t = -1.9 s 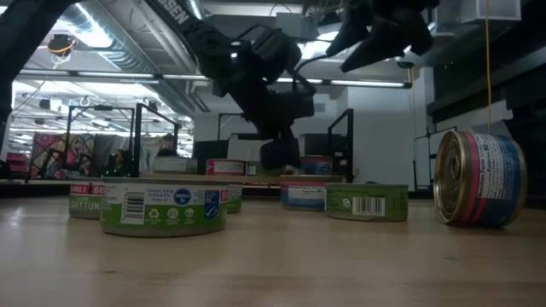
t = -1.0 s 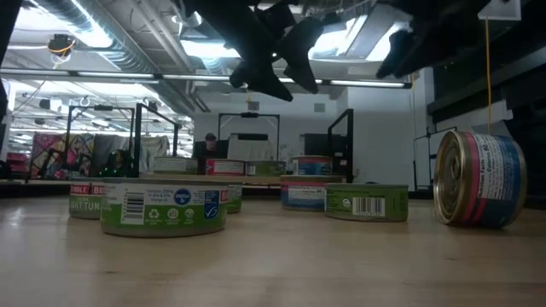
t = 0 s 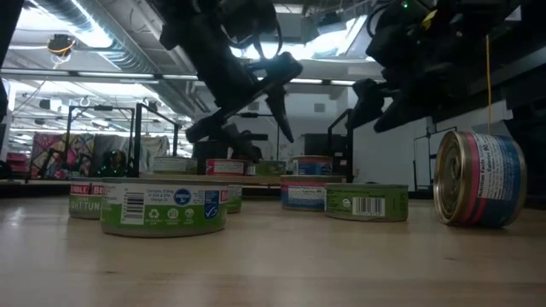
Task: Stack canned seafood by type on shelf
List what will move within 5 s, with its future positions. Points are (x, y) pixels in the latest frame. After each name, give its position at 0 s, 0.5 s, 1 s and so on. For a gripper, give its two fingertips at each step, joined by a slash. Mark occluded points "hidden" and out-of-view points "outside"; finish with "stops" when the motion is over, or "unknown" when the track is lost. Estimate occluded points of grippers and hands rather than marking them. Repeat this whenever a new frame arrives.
blue and pink can: (480, 179) (480, 179) (480, 179) (480, 179) (480, 179) (480, 179) (480, 179) (481, 179) (484, 179) (491, 178) (494, 179)
robot's left gripper: (259, 161)/(290, 142) (272, 185)/(304, 164) (276, 193)/(297, 180) (286, 185)/(290, 183) (293, 181)/(293, 181) (292, 182)/(292, 181) (291, 182)/(291, 182) (291, 183)/(291, 183) (285, 186)/(285, 186) stops
robot's right gripper: (375, 129)/(346, 128) (368, 126)/(341, 123) (368, 126)/(341, 123) (369, 128)/(341, 125) (371, 142)/(340, 134) (375, 148)/(340, 130) (381, 162)/(342, 136) (366, 194)/(333, 164) (361, 190)/(328, 159) (360, 190)/(327, 159) (347, 208)/(319, 174)

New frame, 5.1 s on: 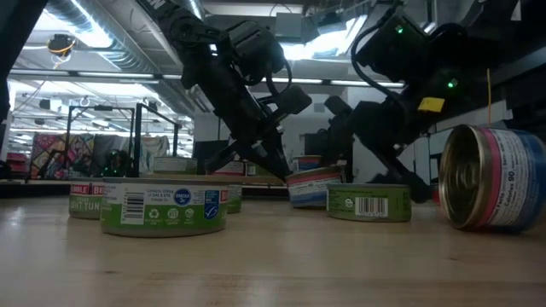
blue and pink can: (317, 187) (313, 183) (313, 170) (315, 153) (313, 143) (306, 118) (299, 108) (298, 115) (300, 119) (301, 121) (302, 124)
robot's left gripper: (284, 187)/(284, 187) (284, 186)/(285, 185) (286, 165)/(296, 157) (286, 145)/(293, 139) (289, 129)/(297, 118) (298, 86)/(300, 82) (299, 72)/(299, 72) (292, 98)/(292, 98) (291, 112)/(291, 112) (303, 100)/(304, 100) (301, 94)/(302, 94)
robot's right gripper: (343, 205)/(317, 172) (338, 196)/(322, 175) (337, 185)/(323, 165) (338, 170)/(325, 151) (336, 160)/(324, 141) (325, 133)/(319, 114) (313, 120)/(312, 105) (312, 129)/(311, 115) (313, 132)/(312, 119) (313, 133)/(312, 120) (316, 136)/(315, 123)

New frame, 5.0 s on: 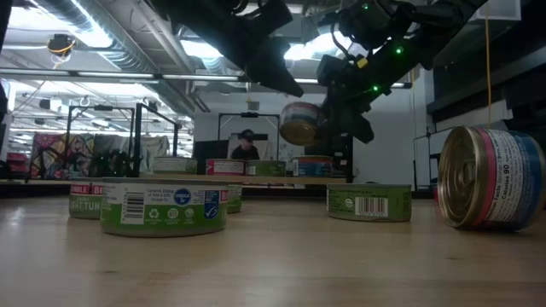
blue and pink can: (302, 124) (303, 125) (303, 125) (301, 124) (299, 123) (296, 121) (293, 120) (292, 120) (290, 116) (298, 127) (304, 138)
robot's left gripper: (301, 94)/(302, 94) (302, 87)/(305, 89) (299, 82)/(301, 97) (296, 94)/(294, 112) (294, 100)/(291, 117) (288, 106)/(283, 124) (286, 111)/(283, 123) (287, 110)/(284, 122) (280, 112)/(278, 124) (291, 122)/(290, 136) (296, 132)/(295, 146)
robot's right gripper: (316, 136)/(315, 123) (317, 137)/(315, 124) (317, 137)/(315, 124) (316, 137)/(314, 124) (315, 137)/(313, 124) (309, 133)/(307, 120) (308, 133)/(306, 120) (308, 134)/(306, 118) (309, 118)/(309, 98) (318, 48)/(318, 33) (337, 30)/(334, 15)

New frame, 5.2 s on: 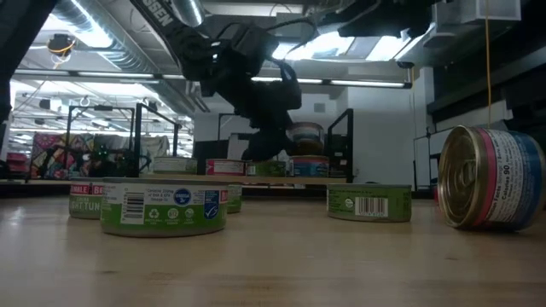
blue and pink can: (492, 178) (492, 178) (492, 178) (492, 178) (492, 178) (492, 178) (492, 178) (492, 178) (493, 179) (469, 172) (395, 112)
green can with barcode: (369, 203) (369, 203) (369, 203) (369, 203) (369, 203) (369, 203) (369, 203) (369, 203) (369, 203) (369, 203) (355, 202)
robot's left gripper: (296, 133)/(295, 149) (295, 134)/(296, 151) (297, 135)/(300, 151) (298, 132)/(302, 148) (302, 119)/(308, 139) (318, 81)/(327, 99) (317, 84)/(330, 96) stops
robot's right gripper: (338, 34)/(334, 21) (339, 35)/(334, 22) (341, 38)/(334, 24) (343, 42)/(336, 28) (362, 49)/(345, 38) (446, 51)/(392, 59) (524, 28)/(432, 51) (541, 131)/(442, 121) (532, 158)/(448, 148) (491, 158)/(439, 149) (417, 103)/(385, 91)

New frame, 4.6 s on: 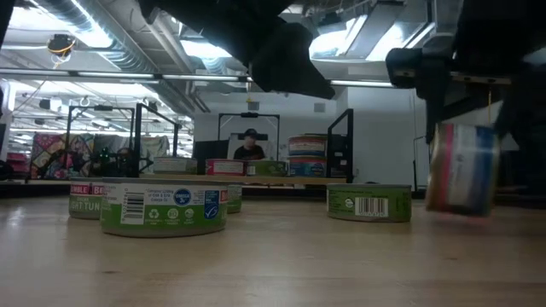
blue and pink can: (462, 170) (383, 102) (338, 60) (310, 61) (303, 100) (304, 118) (303, 121) stops
green can with barcode: (369, 203) (354, 202) stops
robot's left gripper: (317, 84)/(331, 93) (315, 83)/(329, 93) (291, 80)/(308, 94) (288, 84)/(306, 98) (275, 93)/(290, 111) (268, 100)/(283, 118) stops
robot's right gripper: (484, 152)/(432, 142) (400, 88)/(372, 76) (351, 58)/(343, 41) (316, 60)/(318, 46) (309, 102)/(309, 86) (308, 117)/(308, 102) (308, 125)/(307, 109) (307, 132)/(305, 113) (309, 129)/(308, 109) (314, 134)/(310, 114) (318, 138)/(314, 119)

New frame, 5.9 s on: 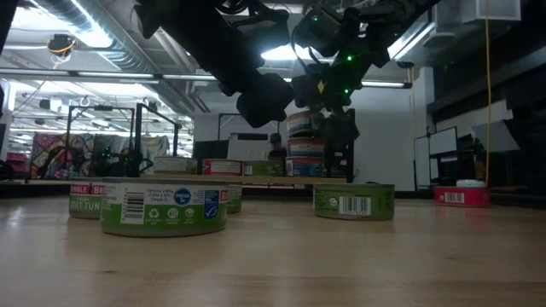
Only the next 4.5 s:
green and white tuna can: (164, 207) (164, 207) (164, 207) (164, 207) (164, 207) (164, 207) (164, 207) (164, 207) (164, 207) (153, 207)
robot's left gripper: (268, 100)/(284, 117) (268, 100)/(284, 117) (268, 100)/(284, 116) (269, 75)/(286, 88) (263, 21)/(280, 21) (258, 9)/outside (279, 53)/(291, 37) (330, 87)/(340, 74) (346, 149)/(346, 164) (342, 178)/(342, 191)
robot's right gripper: (318, 138)/(311, 119) (313, 133)/(306, 118) (314, 137)/(307, 122) (317, 125)/(308, 110) (321, 82)/(312, 68) (325, 59)/(311, 58) (399, 79)/(367, 82) (460, 117)/(415, 120) (438, 160)/(394, 154) (429, 157)/(387, 151)

